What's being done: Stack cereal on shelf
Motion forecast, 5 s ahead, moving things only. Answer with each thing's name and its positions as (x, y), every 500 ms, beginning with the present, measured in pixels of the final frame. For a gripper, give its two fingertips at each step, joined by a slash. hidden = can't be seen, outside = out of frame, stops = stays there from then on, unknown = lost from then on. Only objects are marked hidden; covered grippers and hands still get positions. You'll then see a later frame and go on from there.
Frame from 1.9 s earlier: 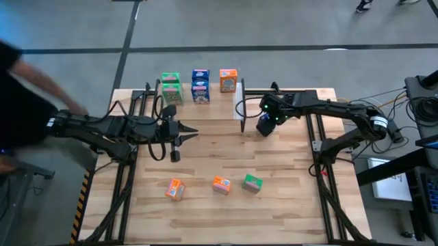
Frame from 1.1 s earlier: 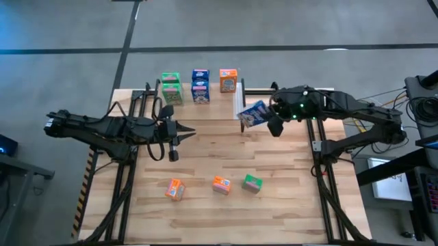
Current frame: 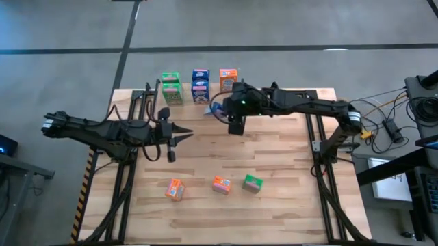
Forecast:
blue cereal box: (216, 110) (210, 106) (209, 106) (210, 105) (211, 104) (210, 104) (207, 103) (203, 103) (200, 103) stops
robot's right gripper: (222, 114)/(222, 107) (218, 110)/(218, 102) (216, 111)/(216, 101) (214, 106)/(215, 95) (225, 107)/(225, 99) (224, 101)/(224, 101) (218, 100)/(218, 99) (213, 99)/(213, 99) (209, 99)/(209, 99) (210, 98)/(210, 98) (220, 123)/(220, 123)

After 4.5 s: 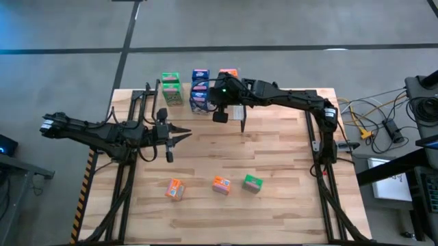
orange cereal box: (221, 185) (221, 185) (221, 185) (221, 185) (221, 185) (221, 185) (221, 185) (221, 185) (222, 178) (226, 137) (228, 111)
robot's right gripper: (210, 98)/(210, 98) (220, 123)/(220, 123) (227, 169)/(227, 168) (223, 189)/(223, 188) (220, 192)/(221, 179) (220, 191)/(222, 177) (221, 190)/(223, 179) (221, 190)/(223, 182) (223, 183)/(223, 175) (230, 141)/(230, 133) (233, 106)/(233, 99)

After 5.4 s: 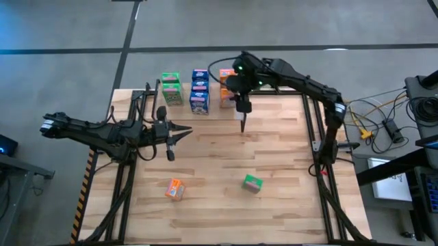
robot's right gripper: (230, 99)/(230, 92) (229, 95)/(229, 88) (230, 94)/(230, 87) (228, 94)/(229, 87) (228, 95)/(228, 86) (227, 92)/(228, 84) (228, 93)/(228, 84) (227, 95)/(227, 87) (226, 93)/(228, 82) (224, 107)/(225, 101) (225, 106)/(225, 106)

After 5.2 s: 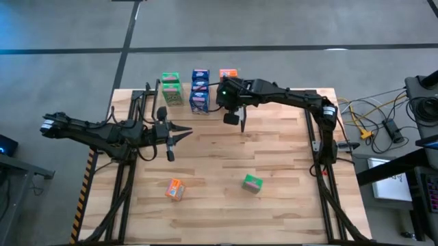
robot's left gripper: (192, 129)/(193, 131) (192, 129)/(193, 131) (192, 129)/(193, 131) (192, 129)/(193, 131) (194, 140)/(194, 142) (200, 153)/(200, 154) (207, 162)/(207, 163) (198, 176)/(199, 177) (172, 189)/(180, 194) (165, 185)/(177, 191) (169, 188)/(179, 193)
robot's right gripper: (225, 104)/(225, 104) (224, 101)/(224, 101) (224, 99)/(224, 99) (223, 102)/(223, 102) (227, 118)/(227, 118) (235, 126)/(235, 126) (245, 134)/(245, 134) (251, 133)/(251, 133) stops

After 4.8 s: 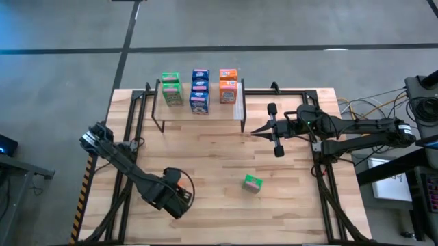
orange cereal box: (175, 189) (176, 189) (181, 188) (200, 176) (215, 154) (223, 130) (231, 106) (229, 104) stops
robot's left gripper: (168, 187)/(179, 193) (170, 188)/(178, 192) (173, 189)/(179, 194) (193, 178)/(196, 186) (213, 143)/(212, 152) (219, 113)/(218, 121) (222, 103)/(222, 111) (223, 103)/(223, 111) (226, 103)/(226, 111) (226, 100)/(226, 110) (224, 94)/(225, 105)
robot's right gripper: (251, 134)/(251, 134) (250, 134)/(250, 134) (254, 136)/(254, 135) (260, 142)/(260, 142) (262, 146)/(262, 146) stops

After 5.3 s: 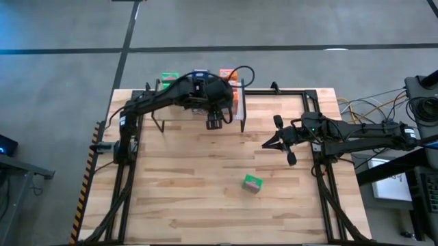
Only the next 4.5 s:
robot's left gripper: (220, 100)/(221, 112) (211, 123)/(211, 135) (210, 143)/(210, 155) (202, 138)/(203, 149) stops
robot's right gripper: (262, 147)/(262, 147) (260, 143)/(260, 143) (250, 131)/(250, 131) (243, 112)/(243, 112) (239, 105)/(240, 105) (240, 102)/(240, 102) (238, 102)/(238, 101) (237, 101)/(237, 101) (241, 98)/(241, 98) (236, 102)/(236, 102)

